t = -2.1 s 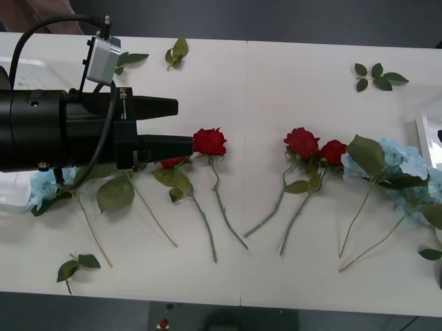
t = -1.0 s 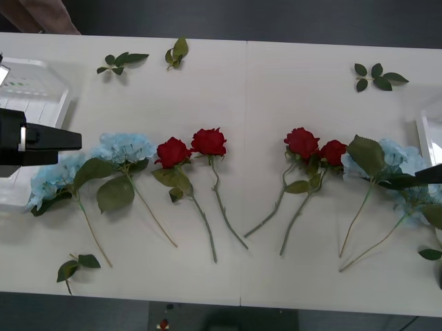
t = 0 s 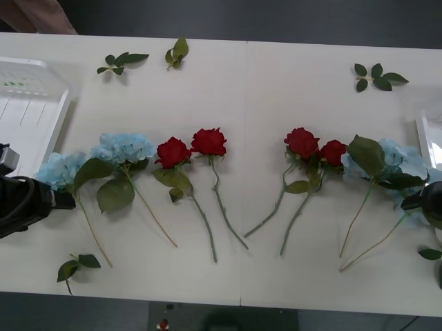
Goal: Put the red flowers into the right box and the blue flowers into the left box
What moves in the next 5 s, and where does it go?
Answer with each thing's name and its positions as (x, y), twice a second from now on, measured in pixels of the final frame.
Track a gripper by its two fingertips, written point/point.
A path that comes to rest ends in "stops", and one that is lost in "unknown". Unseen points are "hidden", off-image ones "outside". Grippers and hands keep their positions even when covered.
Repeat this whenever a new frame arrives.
blue hydrangea: (69, 190) (69, 190) (69, 190) (69, 190) (70, 190) (74, 189) (78, 188) (80, 188) hidden hidden (11, 108)
blue hydrangea: (378, 174) (378, 174) (378, 174) (378, 174) (378, 174) (380, 168) (382, 161) (383, 156) stops
blue hydrangea: (412, 205) (412, 205) (412, 205) (412, 205) (413, 207) (415, 191) (417, 171) (409, 140) (386, 95) (363, 58) (339, 57)
left gripper: (75, 202)/(50, 209) (84, 200)/(64, 206) (88, 201)/(68, 206) (99, 205)/(75, 210) (106, 205)/(78, 211) (101, 205)/(80, 209) (92, 205)/(81, 207) (87, 205)/(82, 206) outside outside outside
right gripper: (401, 205)/(423, 202) (380, 218)/(407, 218) (371, 222)/(402, 224) (369, 224)/(401, 227) (383, 234)/(403, 230) (397, 223)/(410, 220) (411, 207)/(418, 207) (408, 184)/(412, 186) (381, 150)/(384, 153) (356, 116)/(358, 120) (331, 81)/(332, 86)

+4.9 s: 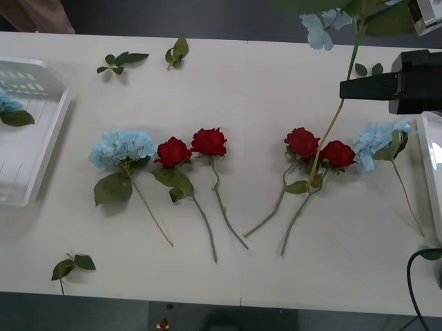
blue hydrangea: (349, 55) (300, 62) (239, 72) (235, 68) (235, 68) (235, 68) (234, 67) (216, 65) (127, 55) (38, 45) hidden
left gripper: outside outside (54, 59)/(17, 83) (102, 33)/(83, 70) (197, 54)/(170, 87) (245, 69)/(214, 95) (250, 82)/(233, 95) (237, 89)/(232, 92) (154, 74)/(149, 77) (70, 58)/(66, 61) outside
right gripper: (340, 88)/(341, 93) (296, 50)/(298, 56) (250, 19)/(251, 26) (247, 12)/(248, 19) (247, 12)/(248, 19) (246, 12)/(248, 19) (246, 12)/(248, 19) (245, 12)/(247, 20) (243, 11)/(248, 22) (242, 9)/(249, 24) (272, 41)/(286, 52)

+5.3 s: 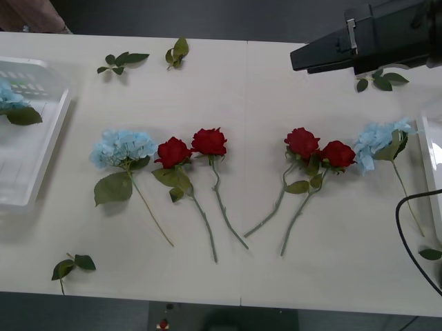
blue hydrangea: (385, 155) (385, 155) (385, 155) (385, 155) (385, 155) (385, 155) (384, 155) (383, 155) (380, 157) (373, 128) (367, 99)
blue hydrangea: hidden (3, 144) (6, 152) (8, 158) (8, 158) (8, 158) (8, 158) (8, 158) hidden hidden hidden
left gripper: outside outside outside outside outside (47, 119)/(26, 121) (99, 133)/(78, 137) (136, 153)/(114, 159) (150, 175)/(124, 183) (146, 183)/(128, 188) (141, 190)/(132, 194)
right gripper: (291, 60)/(307, 69) (340, 105)/(371, 111) (378, 142)/(413, 140) (402, 173)/(433, 167) (417, 190)/(440, 184) (411, 194)/(432, 189) (389, 196)/(416, 190) (381, 201)/(410, 193) (384, 192)/(402, 190) (373, 169)/(385, 169) (363, 145)/(368, 147)

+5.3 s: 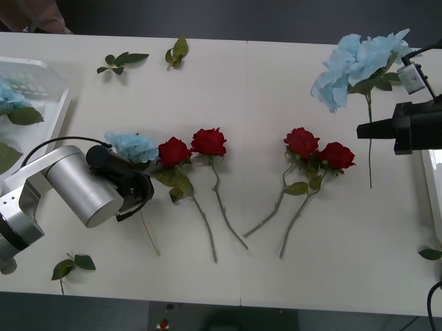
blue hydrangea: (128, 176) (69, 121) (19, 87) (9, 133) (14, 153) (14, 153) (14, 153) (14, 153) hidden hidden hidden
blue hydrangea: (363, 81) (349, 69) (330, 57) (294, 49) (260, 53) (228, 55) (221, 57) (221, 57) (221, 57) (221, 57) (192, 50)
left gripper: (139, 194)/(134, 197) (72, 155)/(66, 156) (18, 123)/(12, 124) outside outside outside (59, 88)/(28, 103) (143, 86)/(104, 113) (195, 82)/(162, 109) (240, 78)/(216, 103) (219, 64)/(201, 83)
right gripper: (356, 130)/(358, 134) (339, 79)/(340, 85) (318, 31)/(319, 36) (285, 1)/(286, 4) (248, 3)/(249, 9) (214, 5)/(215, 12) (207, 8)/(208, 15) stops

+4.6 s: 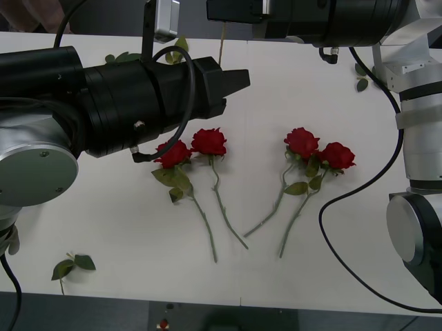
blue hydrangea: (221, 57) (185, 49) (148, 41) (70, 51) hidden hidden hidden (7, 79) (26, 94) stops
left gripper: (249, 77)/(227, 102) (211, 61)/(195, 78) (172, 45)/(164, 54) (96, 56)/(93, 60) outside outside outside (8, 152)/(4, 154) (8, 156)/(3, 158) (25, 144)/(5, 149) (39, 123)/(13, 129)
right gripper: (207, 8)/(208, 15) (206, 7)/(208, 16) (206, 6)/(208, 17) (211, 13)/(218, 23) (222, 53)/(240, 64) (240, 101)/(272, 117) (269, 135)/(301, 151) (298, 162)/(325, 176) (313, 176)/(335, 186) (311, 182)/(332, 192) (303, 181)/(326, 193)

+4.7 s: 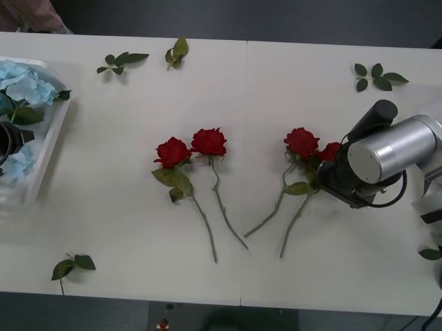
red rose: (320, 183) (320, 183) (320, 183) (320, 183) (319, 187) (319, 188) (350, 165) (421, 126) hidden hidden hidden
left gripper: (34, 135)/(7, 141) (43, 114)/(17, 120) (105, 130)/(83, 135) (159, 144)/(139, 149) (185, 155)/(161, 162) (198, 164)/(172, 173) (199, 177)/(174, 186) (201, 183)/(177, 193) (197, 185)/(176, 193) (191, 187)/(178, 192) (184, 190)/(180, 192)
right gripper: (311, 183)/(331, 193) (298, 180)/(322, 192) (301, 183)/(323, 194) (304, 185)/(322, 194) (313, 188)/(320, 192) (314, 185)/(319, 188) (345, 164)/(351, 166) (420, 129)/(425, 132) outside outside outside

